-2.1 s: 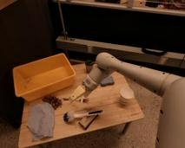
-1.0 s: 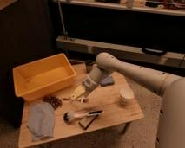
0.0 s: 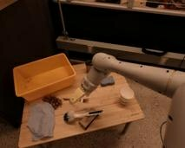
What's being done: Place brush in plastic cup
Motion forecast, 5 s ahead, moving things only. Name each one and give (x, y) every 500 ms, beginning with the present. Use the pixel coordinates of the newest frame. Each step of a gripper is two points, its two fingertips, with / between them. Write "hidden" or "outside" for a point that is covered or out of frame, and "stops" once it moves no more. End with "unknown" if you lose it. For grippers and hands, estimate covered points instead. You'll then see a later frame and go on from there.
robot's right gripper: (71, 101)/(84, 94) (80, 108)/(93, 97) (81, 112)/(94, 98) (85, 115)/(97, 100) (86, 119)/(96, 101) (87, 121)/(95, 102) (92, 122)/(91, 100) (93, 121)/(91, 100) (91, 123)/(89, 103) (88, 123)/(86, 108) (86, 118)/(86, 115)

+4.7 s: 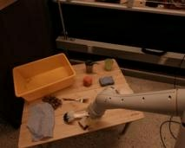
robot's right gripper: (87, 121)/(86, 111) (86, 118)/(86, 116) (87, 118)/(87, 116) (87, 124)/(85, 111) (86, 127)/(84, 108) (85, 127)/(83, 108) (87, 125)/(85, 106) (88, 120)/(88, 108) (88, 115)/(88, 113) (90, 116)/(90, 112) (89, 121)/(88, 106)

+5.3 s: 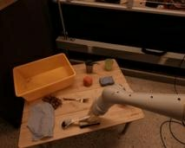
white dish brush with black bristles: (79, 120) (78, 122) (79, 119) (82, 116) (87, 112) (92, 104) (98, 94) (105, 85) (111, 77) (115, 71) (115, 70)
robot's right gripper: (88, 122)/(87, 107) (86, 117)/(86, 113) (86, 116)/(86, 115) (91, 114)/(91, 113) (93, 110)/(93, 109) (99, 103)/(99, 102) (106, 92)/(106, 91) (112, 84)/(113, 83) (119, 75)/(119, 75) (121, 72)/(122, 72) (121, 72)/(122, 72)

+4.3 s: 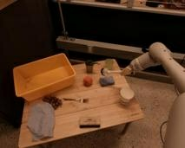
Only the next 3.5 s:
white dish brush with black bristles: (114, 72) (115, 70) (116, 69) (116, 67) (116, 67) (117, 62) (118, 56) (119, 54)
green plastic cup: (109, 65) (109, 65) (109, 65) (109, 65) (109, 65) (110, 63) (111, 59) (111, 59)
robot's right gripper: (120, 72)/(121, 72) (121, 72)/(121, 72) (121, 69)/(122, 69) (122, 66)/(122, 66) (121, 66)/(122, 66) (121, 62)/(122, 62) (122, 55)/(123, 54) (123, 55)/(124, 54)

